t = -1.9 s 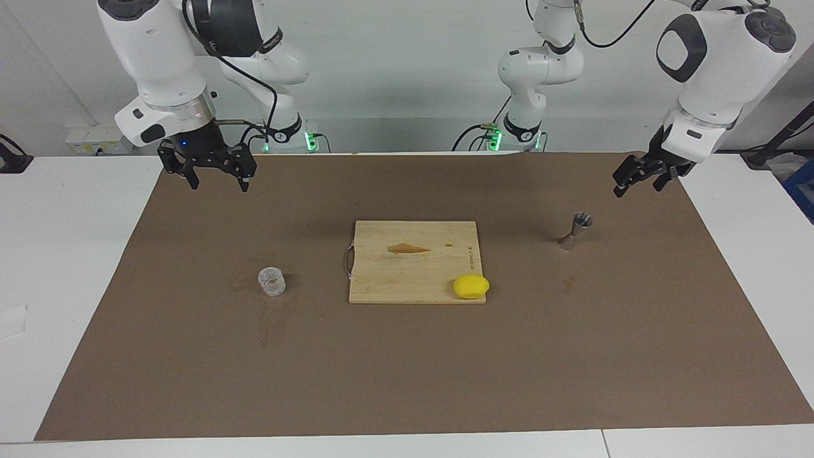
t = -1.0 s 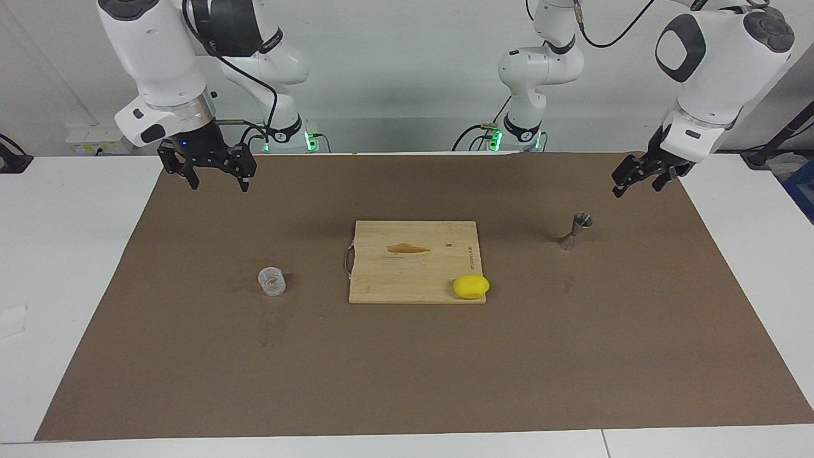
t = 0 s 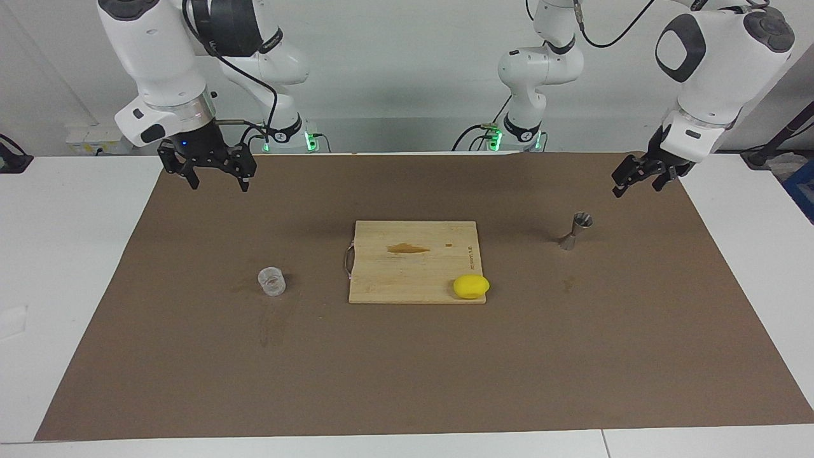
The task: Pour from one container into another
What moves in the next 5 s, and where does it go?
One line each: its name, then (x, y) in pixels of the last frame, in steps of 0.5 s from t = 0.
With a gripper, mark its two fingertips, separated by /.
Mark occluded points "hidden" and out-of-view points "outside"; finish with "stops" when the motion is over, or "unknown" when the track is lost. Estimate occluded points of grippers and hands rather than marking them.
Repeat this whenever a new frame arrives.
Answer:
robot's left gripper: (618, 193)/(655, 187) (619, 192)/(656, 187) (594, 191)/(633, 188) (572, 182)/(611, 181) (604, 180)/(638, 192) (616, 191)/(642, 216) (616, 195)/(633, 227) (600, 199)/(615, 230) (580, 199)/(595, 227) (580, 203)/(599, 230) (572, 210)/(591, 236)

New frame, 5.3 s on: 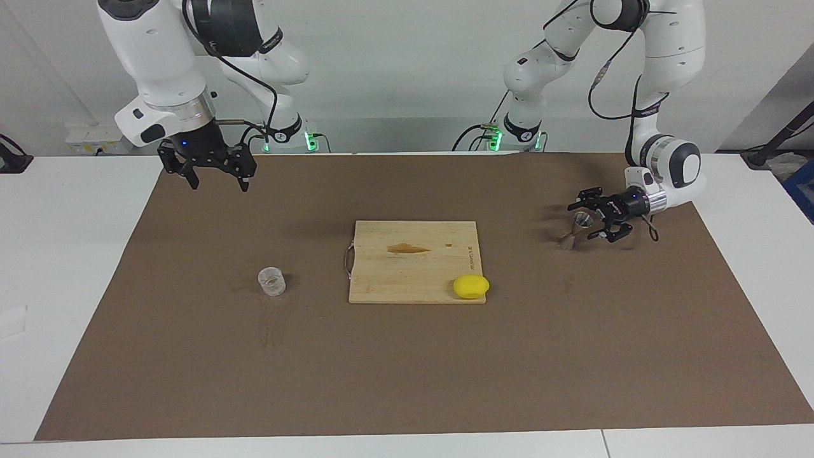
metal jigger: (575, 232) (575, 232) (575, 232) (575, 232) (566, 231) (552, 229) (524, 227) (446, 225) (406, 225) (396, 230) (394, 236)
robot's left gripper: (568, 210)/(587, 237) (566, 209)/(584, 235) (567, 207)/(585, 234) (567, 211)/(582, 232) (569, 215)/(579, 229) (553, 213)/(560, 229) (506, 206)/(510, 224) (440, 209)/(445, 227) (395, 212)/(402, 229) (379, 219)/(387, 234) (381, 225)/(389, 240)
robot's right gripper: (198, 185)/(244, 188) (198, 185)/(244, 188) (198, 185)/(244, 188) (198, 185)/(244, 188) (198, 185)/(244, 188) (198, 185)/(244, 188) (198, 185)/(244, 188) (198, 185)/(244, 188) (198, 185)/(244, 188) (199, 192)/(241, 198) (216, 194)/(243, 213)

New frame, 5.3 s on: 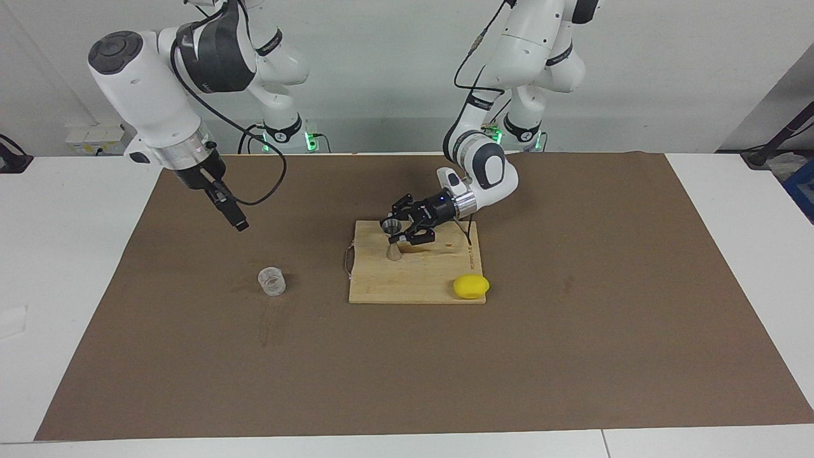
small clear glass: (271, 281) (271, 281) (271, 281) (271, 281) (271, 281) (273, 285) (273, 286) (275, 287) (275, 288) (275, 288) (287, 281)
robot's left gripper: (380, 227)/(389, 242) (383, 222)/(398, 249) (400, 224)/(416, 250) (433, 221)/(450, 246) (483, 215)/(496, 239) (538, 201)/(545, 224) (606, 187)/(609, 212) (628, 182)/(631, 213) (625, 165)/(636, 199) (626, 134)/(651, 166) (625, 138)/(663, 155)
robot's right gripper: (229, 205)/(245, 230) (241, 236)/(243, 267) (244, 266)/(235, 299) (252, 275)/(245, 307) (268, 276)/(262, 302) (274, 277)/(268, 302) (276, 280)/(268, 304) (281, 281)/(271, 305) (285, 281)/(271, 306) (287, 284)/(277, 301) (309, 274)/(302, 291)

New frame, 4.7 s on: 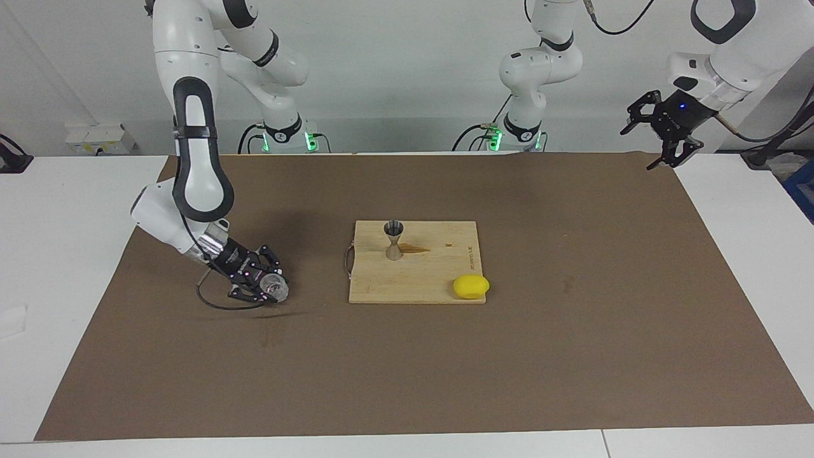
small clear glass: (275, 288) (306, 271) (356, 243) (368, 234) (371, 230) (374, 228) stops
robot's left gripper: (627, 135)/(657, 164) (628, 141)/(667, 153) (631, 149)/(671, 155) (644, 157)/(684, 157) (628, 182)/(669, 182) (636, 188)/(676, 187) stops
robot's right gripper: (289, 283)/(280, 300) (325, 266)/(320, 283) (362, 242)/(362, 259) (369, 234)/(370, 250) (373, 227)/(377, 242) (373, 225)/(379, 239) (375, 223)/(384, 237) stops

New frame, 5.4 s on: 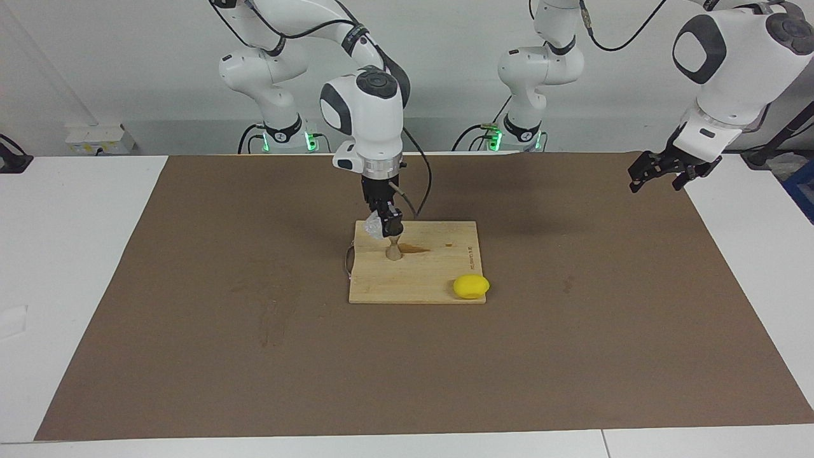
small clear glass: (376, 225) (366, 231) (351, 236) (297, 264) (271, 273) stops
robot's right gripper: (378, 222)/(388, 235) (373, 225)/(379, 240) (346, 239)/(347, 256) (301, 262)/(299, 279) (279, 271)/(277, 287) (271, 261)/(266, 291) (258, 243)/(257, 272) (253, 220)/(284, 231) (228, 197)/(269, 201) (202, 176)/(249, 179) (209, 173)/(254, 176)

